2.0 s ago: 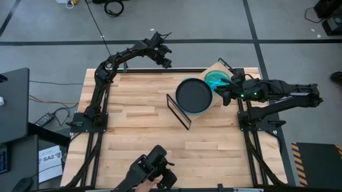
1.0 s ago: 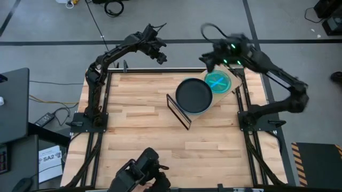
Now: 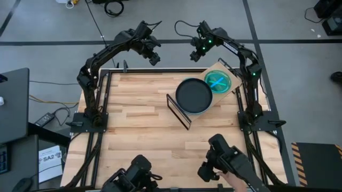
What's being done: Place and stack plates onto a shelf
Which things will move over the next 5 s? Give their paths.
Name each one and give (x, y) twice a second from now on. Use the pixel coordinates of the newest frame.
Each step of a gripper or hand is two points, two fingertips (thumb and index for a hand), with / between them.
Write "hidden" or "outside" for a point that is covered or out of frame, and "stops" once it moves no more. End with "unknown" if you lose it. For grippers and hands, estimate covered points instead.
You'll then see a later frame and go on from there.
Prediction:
hand on the right: (217, 173)/(223, 168) (217, 176)/(223, 170) (217, 178)/(222, 173) (215, 183)/(220, 178) (214, 186)/(219, 181) (213, 187)/(218, 181) (212, 187)/(218, 181) (211, 186)/(217, 181) stops
robot's right gripper: (190, 60)/(192, 58) (191, 64)/(193, 62) (193, 71)/(194, 68) (192, 77)/(193, 75) (190, 80)/(191, 77) (191, 80)/(192, 77) (189, 81)/(190, 78) (190, 81)/(191, 78) (189, 81)/(190, 78) (187, 77)/(188, 74) (189, 79)/(190, 76)

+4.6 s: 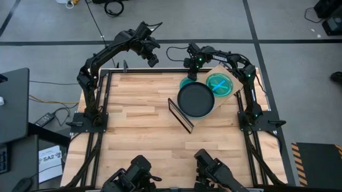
translucent blue plate: (189, 86) (189, 86) (188, 85) (187, 85) (185, 82) (181, 73) (177, 60) (182, 54) (193, 57) (205, 64) (215, 71)
hand on the right: (210, 183)/(216, 180) (210, 185)/(216, 180) (210, 186)/(216, 181) (209, 186)/(216, 181) (217, 185)/(219, 180) (219, 184)/(219, 178) (219, 185)/(214, 173) (222, 181)/(223, 172) outside outside outside
robot's left gripper: (156, 59)/(158, 62) (156, 59)/(158, 62) (156, 59)/(158, 62) (155, 59)/(158, 63) (149, 55)/(152, 59) (141, 56)/(142, 60) (137, 71)/(139, 76) (140, 86)/(141, 90) (141, 89)/(142, 94) stops
robot's right gripper: (187, 77)/(188, 74) (190, 80)/(190, 77) (190, 79)/(190, 77) (190, 78)/(190, 78) (188, 72)/(188, 72) (184, 63)/(184, 63) (181, 50)/(181, 50) (186, 40)/(186, 40) (198, 45)/(198, 45) (212, 49)/(212, 49) (223, 59)/(223, 58)

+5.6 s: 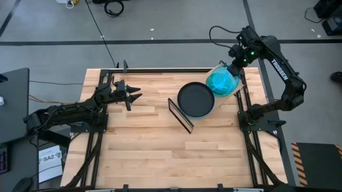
robot's left gripper: (141, 89)/(142, 94) (141, 89)/(142, 94) (141, 89)/(142, 94) (141, 89)/(142, 94) (142, 91)/(143, 96) (144, 96)/(146, 102) (141, 99)/(143, 104) (138, 100)/(140, 105) (138, 102)/(140, 108) (137, 101)/(138, 106) (134, 100)/(135, 105)
robot's right gripper: (231, 68)/(231, 68) (230, 72)/(230, 71) (229, 72)/(230, 71) (228, 73)/(231, 70) (226, 71)/(228, 68) (219, 76)/(221, 72) (223, 87)/(224, 84) (228, 91)/(229, 88) (228, 96)/(229, 93) (229, 96)/(229, 93) (233, 96)/(233, 93)

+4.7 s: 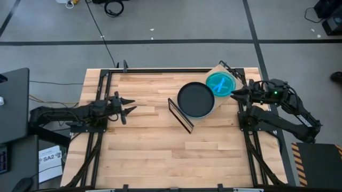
robot's right gripper: (230, 96)/(230, 93) (232, 97)/(233, 93) (222, 99)/(221, 96) (219, 104)/(219, 101) (217, 107)/(217, 104) (215, 111)/(215, 107) (213, 111)/(213, 108) stops

